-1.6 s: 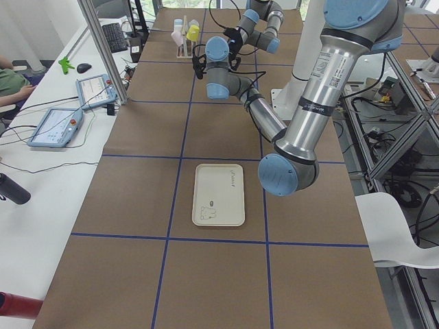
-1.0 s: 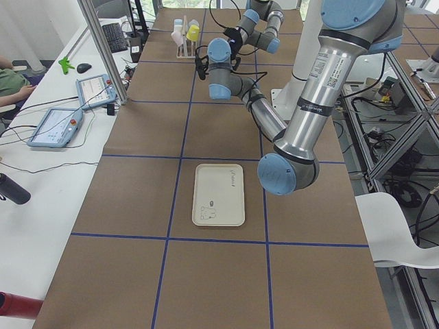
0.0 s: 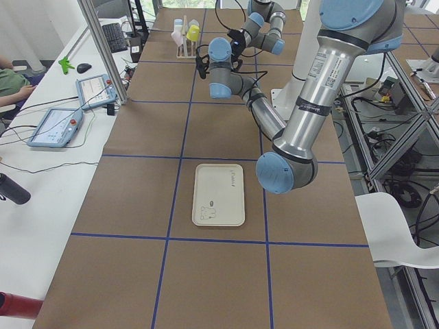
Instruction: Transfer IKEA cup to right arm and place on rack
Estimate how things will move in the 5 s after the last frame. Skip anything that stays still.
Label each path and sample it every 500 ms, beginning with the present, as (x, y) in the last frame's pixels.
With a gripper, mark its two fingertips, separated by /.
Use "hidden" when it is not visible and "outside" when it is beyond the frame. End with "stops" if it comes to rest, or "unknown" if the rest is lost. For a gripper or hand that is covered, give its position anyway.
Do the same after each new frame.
light blue cup: hidden hidden hidden hidden (205, 56) (203, 49) (199, 37) (196, 26) (196, 23) stops
robot's left gripper: (222, 72)/(222, 72) (222, 73)/(222, 72) (223, 77)/(221, 65) (217, 88)/(214, 69) (205, 115)/(204, 96) (192, 159)/(198, 141) (187, 181)/(196, 163) stops
robot's right gripper: (225, 77)/(211, 67) (225, 76)/(213, 68) (224, 75)/(214, 68) (220, 74)/(210, 67) (213, 69)/(204, 61) (206, 58)/(197, 51) (202, 45)/(194, 39) (203, 29)/(194, 24) (202, 14)/(193, 10) (202, 16)/(192, 15) (202, 19)/(192, 18)

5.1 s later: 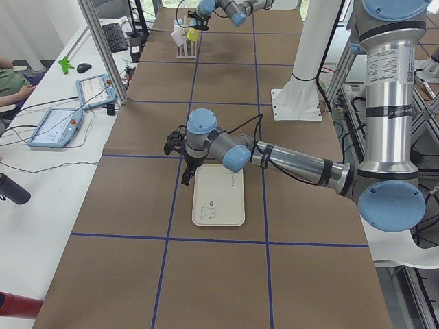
light blue cup: (193, 23) (194, 29) (195, 34) (195, 38) stops
robot's left gripper: (187, 183)/(196, 165) (187, 183)/(196, 165) (187, 183)/(196, 165) (187, 183)/(196, 165) (183, 185)/(193, 167) (177, 203)/(190, 183) (180, 226)/(194, 204) (197, 249)/(207, 224) (206, 254)/(214, 229) (207, 257)/(214, 231) (203, 255)/(210, 229)
robot's right gripper: (202, 19)/(192, 18) (200, 20)/(190, 19) (198, 21)/(187, 20) (199, 19)/(186, 17) (203, 15)/(190, 12) (205, 9)/(195, 2) (206, 6)/outside (214, 7)/(212, 2) (219, 7)/(219, 1) stops

